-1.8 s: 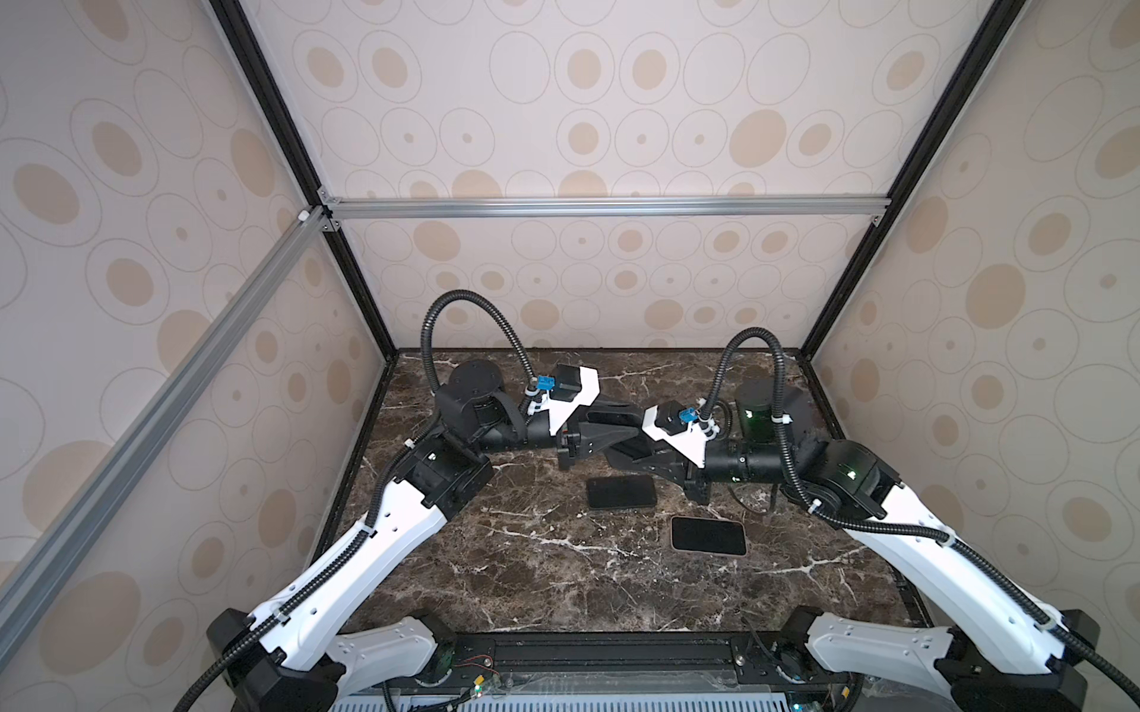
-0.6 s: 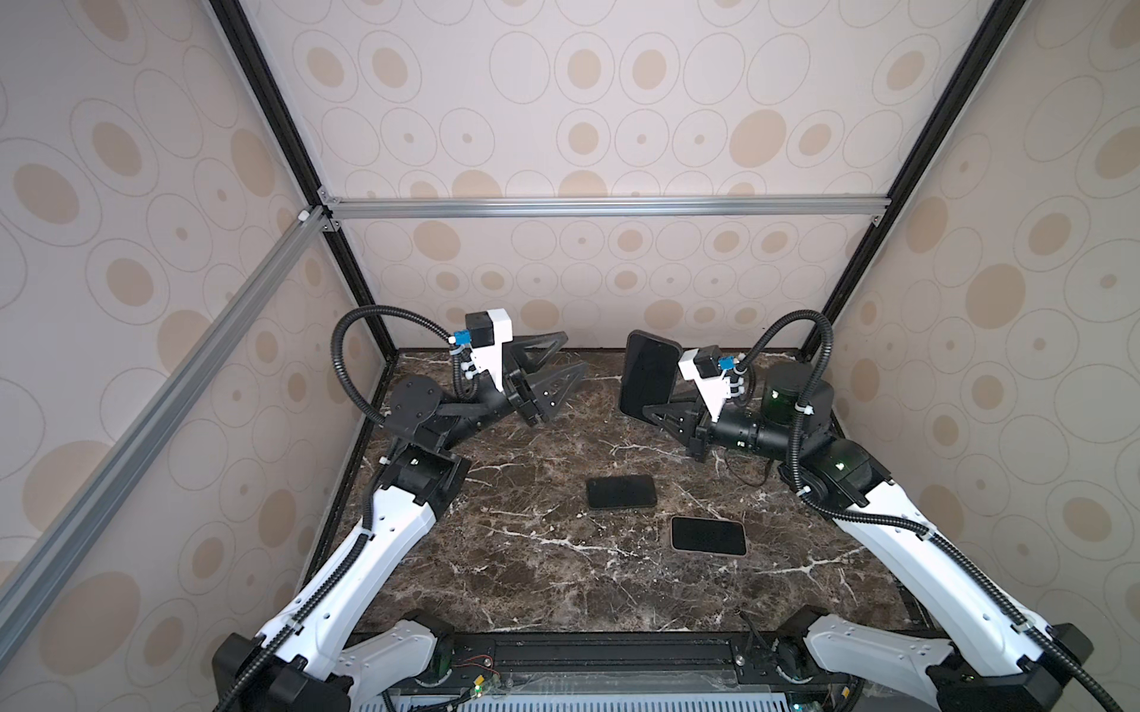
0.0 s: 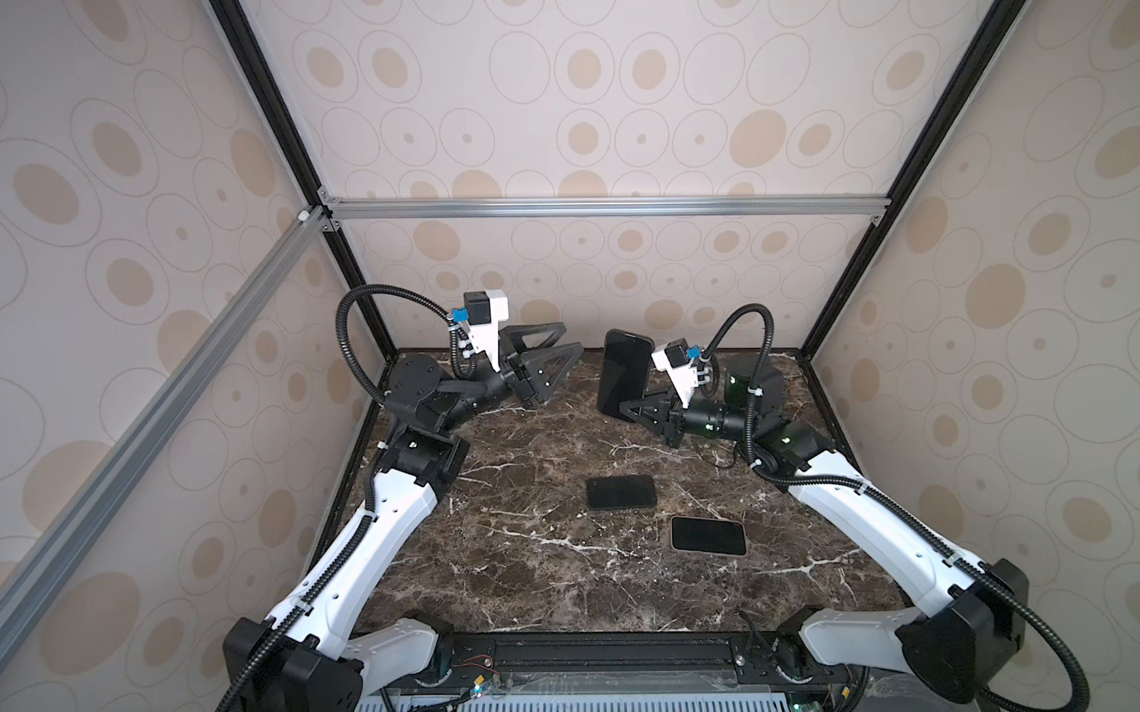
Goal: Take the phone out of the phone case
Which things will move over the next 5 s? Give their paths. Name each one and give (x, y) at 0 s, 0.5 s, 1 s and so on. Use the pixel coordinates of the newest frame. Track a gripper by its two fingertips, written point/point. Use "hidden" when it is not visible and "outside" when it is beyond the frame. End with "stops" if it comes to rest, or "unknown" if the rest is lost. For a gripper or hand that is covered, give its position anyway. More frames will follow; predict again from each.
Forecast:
black smartphone: (623, 376) (621, 386) (620, 397) (622, 405) (623, 409) (625, 415) (626, 419) (627, 426) (632, 425) (640, 401) (643, 393)
black phone case: (623, 376) (621, 386) (620, 397) (622, 405) (623, 411) (625, 417) (626, 421) (627, 428) (632, 427) (640, 403) (643, 396)
robot's left gripper: (569, 334)/(581, 351) (577, 351)/(584, 365) (583, 361)/(588, 377) (592, 370)/(594, 388) (606, 384)/(607, 392) (606, 395)/(606, 398) (604, 399)/(604, 402) (600, 401)/(599, 405) (581, 369)/(582, 379) (585, 375)/(595, 395) (623, 386)/(632, 399)
robot's right gripper: (623, 405)/(624, 403) (618, 412)/(618, 409) (620, 418)/(620, 415) (621, 426)/(621, 422) (622, 429)/(621, 425) (624, 436)/(624, 432) (626, 438)/(626, 434) (627, 441)/(627, 436) (628, 453)/(627, 448) (633, 420)/(634, 416) (641, 415)/(643, 411)

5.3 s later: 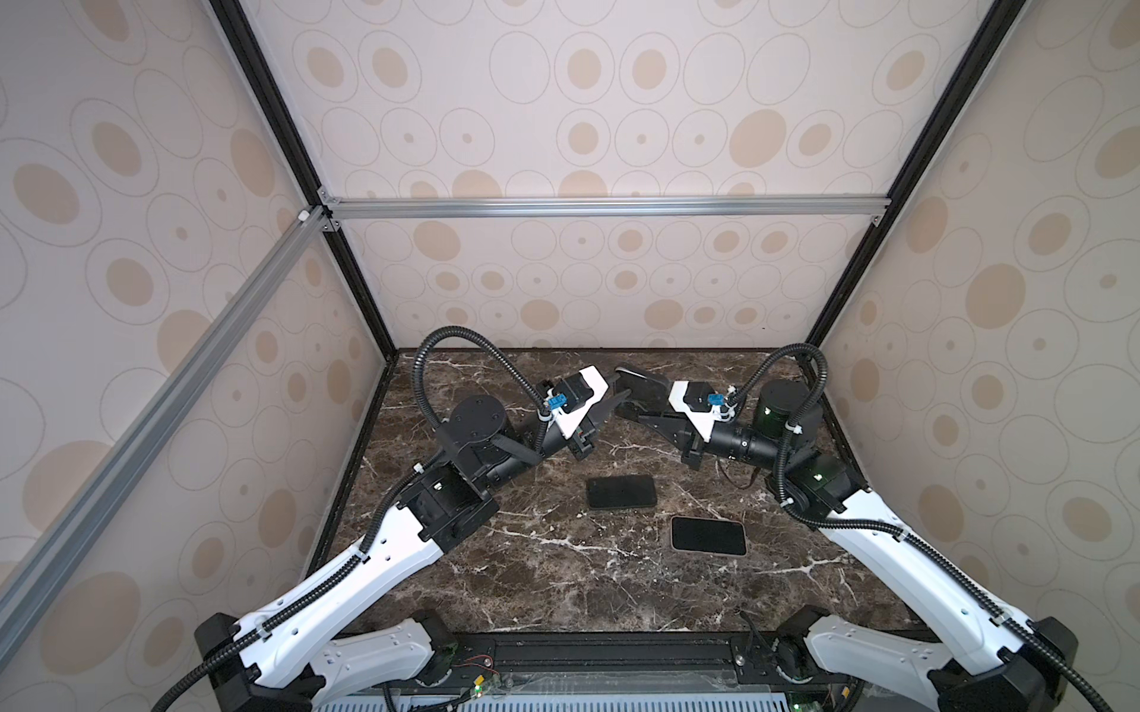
black smartphone: (643, 395) (643, 395) (643, 397) (641, 399) (641, 399) (641, 399) (641, 401) (634, 418) (634, 401) stops
black phone case: (643, 399) (642, 400) (641, 402) (639, 404) (639, 404) (639, 404) (639, 406) (634, 422) (634, 402) stops
robot's left gripper: (623, 383)/(631, 395) (619, 379)/(628, 390) (619, 378)/(628, 389) (621, 377)/(629, 388) (625, 378)/(636, 394) (627, 379)/(638, 396) (628, 380)/(639, 398) (603, 371)/(644, 424) (593, 372)/(616, 399) (609, 379)/(625, 399) (613, 381)/(626, 396)

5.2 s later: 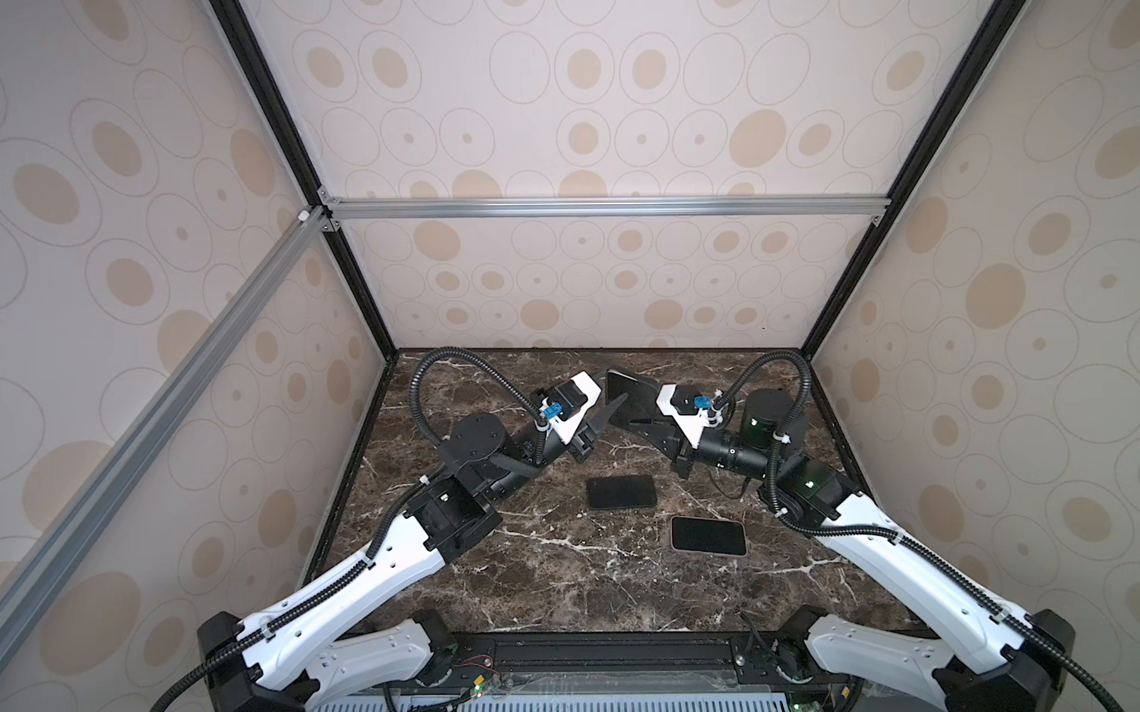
black smartphone: (634, 399) (634, 399) (634, 400) (633, 399) (636, 399) (639, 399) (639, 403) (639, 406) (622, 422) (624, 411) (628, 401)
black phone case: (634, 402) (634, 406) (632, 408) (632, 407) (636, 406) (638, 407) (639, 411) (639, 415) (622, 426) (624, 415) (628, 404)
robot's left gripper: (610, 377)/(627, 398) (610, 378)/(624, 394) (612, 379)/(625, 394) (613, 378)/(622, 389) (617, 378)/(626, 389) (624, 378)/(633, 391) (627, 380)/(637, 396) (629, 385)/(639, 404) (619, 380)/(648, 433) (577, 359)/(620, 407) (594, 370)/(621, 401)
robot's right gripper: (632, 424)/(633, 420) (631, 424)/(633, 421) (630, 427)/(631, 424) (630, 426)/(631, 423) (632, 427)/(633, 423) (634, 428)/(635, 424) (636, 431)/(637, 427) (636, 436)/(637, 432) (624, 451)/(624, 447) (627, 430)/(629, 426) (629, 424)/(631, 420)

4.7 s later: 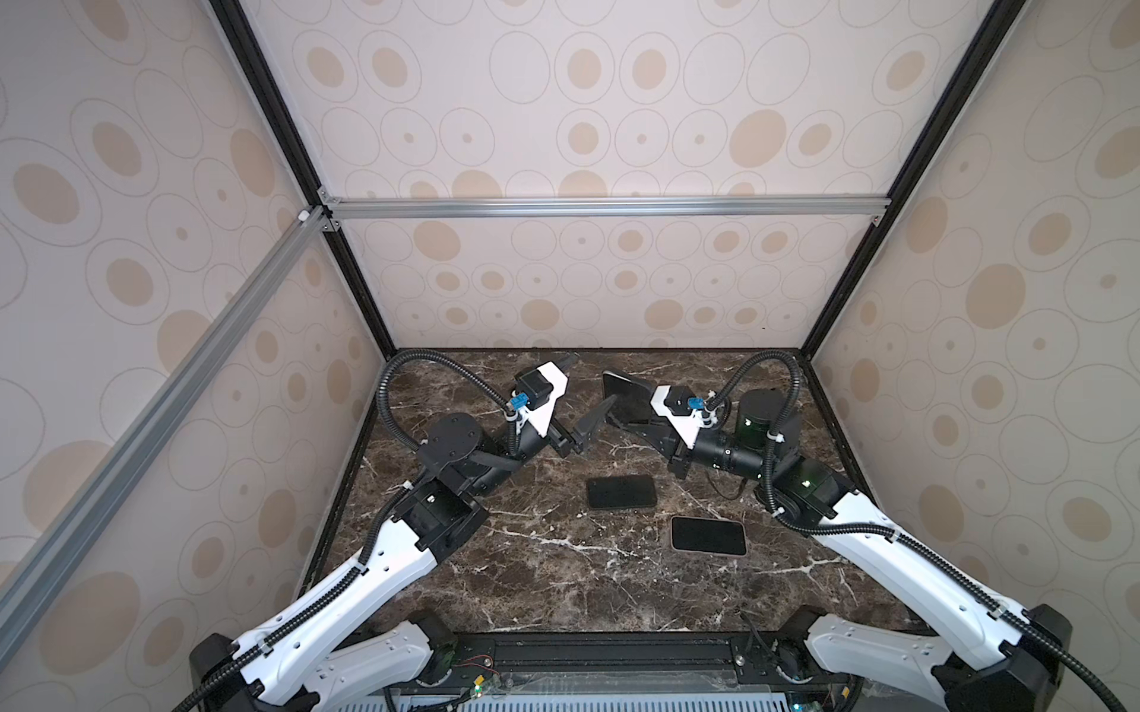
robot's left gripper: (579, 362)/(614, 399) (600, 376)/(622, 401) stops

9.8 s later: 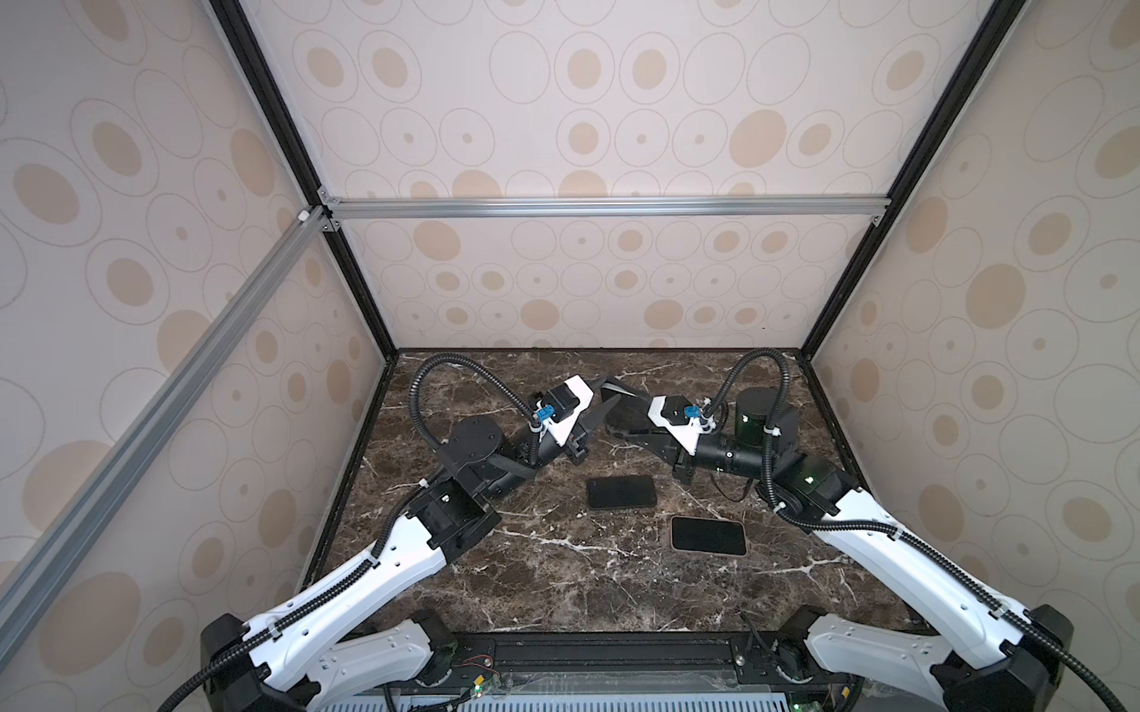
black smartphone: (629, 408) (632, 413) (633, 414) (639, 419) (642, 419) (642, 417) (639, 427) (636, 437) (623, 440) (611, 439) (623, 437)
black phone case: (631, 415) (634, 420) (635, 420) (639, 423) (642, 424) (642, 422) (638, 432) (634, 443) (622, 445) (611, 442) (623, 440)
robot's left gripper: (617, 390)/(627, 404) (621, 395)/(632, 412) (621, 399)/(633, 417) (634, 410)/(639, 430) (638, 408)/(643, 428) (640, 406)/(645, 426) (643, 425)/(645, 433) (638, 447)/(638, 450) (622, 441)/(623, 444) (618, 447)/(619, 450) (627, 452)/(627, 455)
robot's right gripper: (629, 437)/(630, 433) (634, 437)/(635, 432) (633, 435)/(634, 431) (640, 446)/(641, 441) (638, 444)/(638, 440) (638, 434)/(638, 430) (636, 440)/(636, 436) (640, 454)/(640, 439) (652, 436)/(655, 417) (636, 433)/(637, 419) (628, 432)/(630, 419)

